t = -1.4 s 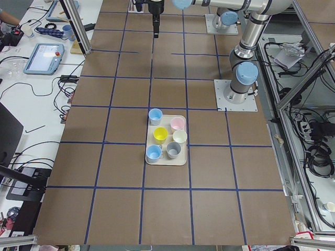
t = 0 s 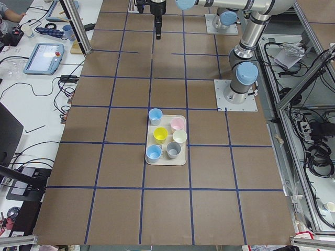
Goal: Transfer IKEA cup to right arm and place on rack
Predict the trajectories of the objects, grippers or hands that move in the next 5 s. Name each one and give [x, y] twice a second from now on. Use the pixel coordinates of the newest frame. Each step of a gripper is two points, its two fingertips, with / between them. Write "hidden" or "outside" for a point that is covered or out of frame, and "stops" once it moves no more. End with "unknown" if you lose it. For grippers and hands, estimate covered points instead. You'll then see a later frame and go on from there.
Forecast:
robot's left gripper: [158, 39]/[158, 29] [154, 48]/[154, 36] [153, 76]/[152, 62] [154, 119]/[154, 103] [152, 154]/[154, 137] [151, 167]/[154, 151] [153, 169]/[155, 154] [154, 163]/[155, 158] [154, 155]/[154, 151] stops

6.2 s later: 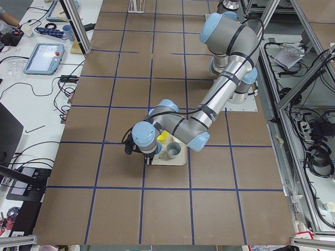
light blue cup: [154, 149] hidden hidden [155, 38] hidden hidden hidden hidden hidden hidden hidden
robot's left gripper: [153, 156]/[153, 155] [153, 130]/[153, 130] [153, 88]/[153, 87] [158, 55]/[158, 54] [153, 23]/[153, 23] [151, 3]/[151, 3] outside outside stops

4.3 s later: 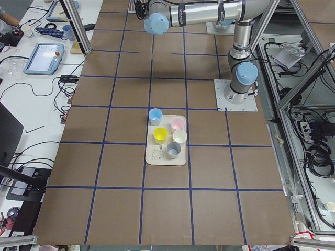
robot's left gripper: outside outside outside outside outside [152, 3]/outside [152, 6]/outside [152, 14]/outside [153, 41]/[155, 28] [145, 44]/[146, 33] [145, 36]/[145, 26]

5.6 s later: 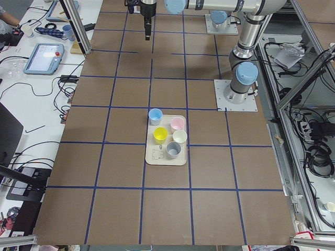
robot's left gripper: [147, 40]/[147, 30] [150, 42]/[149, 32] [151, 42]/[150, 32] [151, 42]/[150, 31] [151, 41]/[150, 30] [151, 42]/[150, 31] [151, 41]/[150, 30] [155, 40]/[154, 30] [156, 41]/[153, 30] [156, 40]/[152, 30] [154, 43]/[153, 32]

